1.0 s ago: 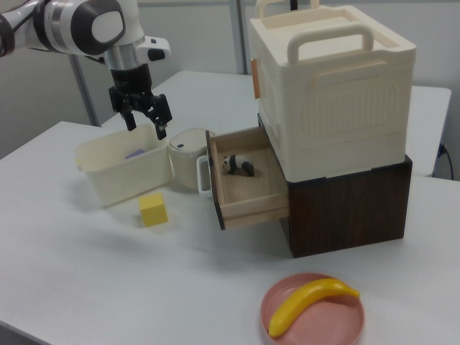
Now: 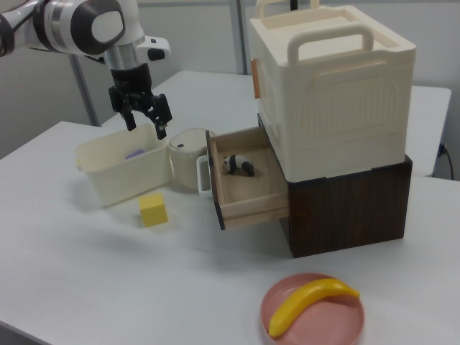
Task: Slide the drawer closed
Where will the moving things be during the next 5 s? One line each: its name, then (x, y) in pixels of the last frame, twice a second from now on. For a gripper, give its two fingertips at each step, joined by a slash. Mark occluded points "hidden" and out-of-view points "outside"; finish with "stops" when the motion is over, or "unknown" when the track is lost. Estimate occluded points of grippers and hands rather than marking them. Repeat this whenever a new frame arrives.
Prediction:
wooden drawer with white handle: (257, 175) (257, 175) (257, 175) (257, 175) (257, 175) (286, 169) (306, 165) (316, 163) stops
toy panda: (238, 165) (238, 165) (238, 165) (238, 165) (238, 165) (263, 160) hidden hidden hidden hidden hidden
black robot gripper: (132, 129)/(162, 137) (141, 134)/(162, 144) (150, 139)/(162, 151) (159, 144)/(162, 158) (177, 161)/(180, 174) (212, 161)/(217, 173) (235, 161)/(241, 172) (242, 160)/(249, 172) (192, 151)/(208, 160) (142, 142)/(166, 148) (136, 142)/(163, 148)

